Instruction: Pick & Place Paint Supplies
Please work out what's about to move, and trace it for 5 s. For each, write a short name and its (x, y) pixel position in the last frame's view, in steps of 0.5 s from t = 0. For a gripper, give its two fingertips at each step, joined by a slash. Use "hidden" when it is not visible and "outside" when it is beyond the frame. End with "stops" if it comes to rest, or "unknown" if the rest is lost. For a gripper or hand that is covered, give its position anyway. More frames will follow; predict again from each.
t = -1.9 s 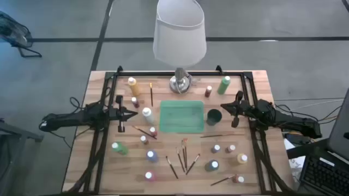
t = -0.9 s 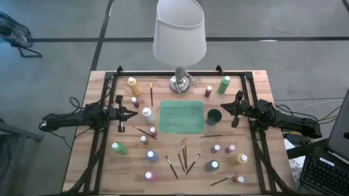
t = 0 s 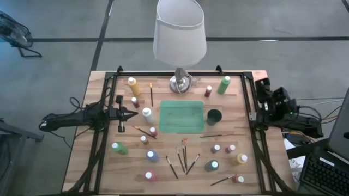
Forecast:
robot's right gripper: (256, 81)/(256, 81) (231, 75)/(231, 75) (229, 83)/(234, 81) (224, 81)/(232, 79) (224, 80)/(233, 77) (224, 80)/(231, 77) (223, 80)/(231, 77) (223, 79)/(231, 77) (227, 84)/(234, 80) (226, 85)/(234, 81) (224, 81)/(232, 79)

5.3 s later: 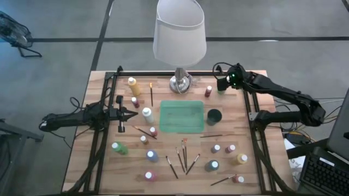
green paint bottle: (224, 85) (224, 85) (224, 85) (224, 85) (225, 84) (222, 71) (208, 86) (198, 95) (197, 100) (196, 104) (196, 105)
robot's right gripper: (221, 81)/(229, 79) (221, 81)/(229, 79) (222, 80)/(228, 79) (223, 80)/(227, 79) (225, 79)/(228, 78) (228, 65)/(231, 64) (212, 81)/(214, 79) (199, 91)/(202, 88) (194, 97)/(197, 94) (195, 101)/(198, 98) (197, 101)/(199, 99)

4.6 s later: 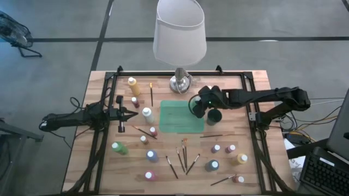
robot's right gripper: (195, 102)/(198, 99) (197, 101)/(199, 99) (195, 101)/(199, 97) (201, 92)/(207, 87) (213, 85)/(218, 81) (214, 84)/(219, 80) (214, 90)/(220, 86) (208, 93)/(212, 88) (207, 90)/(211, 85) stops

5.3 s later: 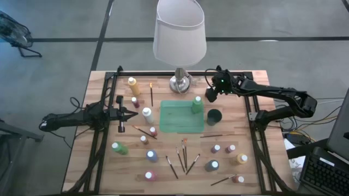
small dark red paint bottle: (208, 91) (208, 91) hidden hidden hidden (213, 85) (215, 75) (203, 81) (194, 90) (186, 99) (187, 108)
robot's right gripper: (207, 89)/(211, 85) (206, 90)/(211, 86) (205, 91)/(209, 88) (206, 90)/(208, 88) (206, 90)/(209, 88) (213, 83)/(215, 81) (217, 74)/(219, 72) (203, 81)/(205, 77) (187, 95)/(188, 91) (186, 98)/(188, 95) (187, 108)/(191, 106)

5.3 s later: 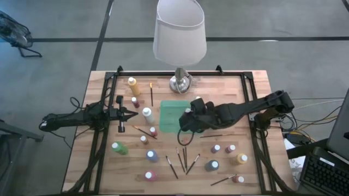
robot's right gripper: (185, 112)/(188, 110) (171, 110)/(175, 110) (177, 110)/(181, 110) (180, 109)/(183, 109) (184, 108)/(187, 109) (185, 105)/(189, 105) (186, 104)/(190, 105) (186, 104)/(191, 105) stops

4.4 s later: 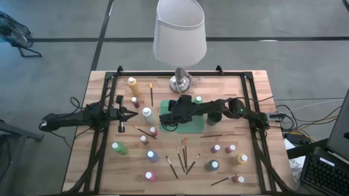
robot's right gripper: (186, 101)/(190, 101) (187, 102)/(191, 102) (186, 102)/(191, 103) (185, 102)/(190, 102) (183, 102)/(191, 102) (182, 97)/(189, 97) (180, 89)/(185, 87) (207, 98)/(209, 96) (230, 110)/(231, 109) (238, 123)/(240, 121) (230, 128)/(233, 123)

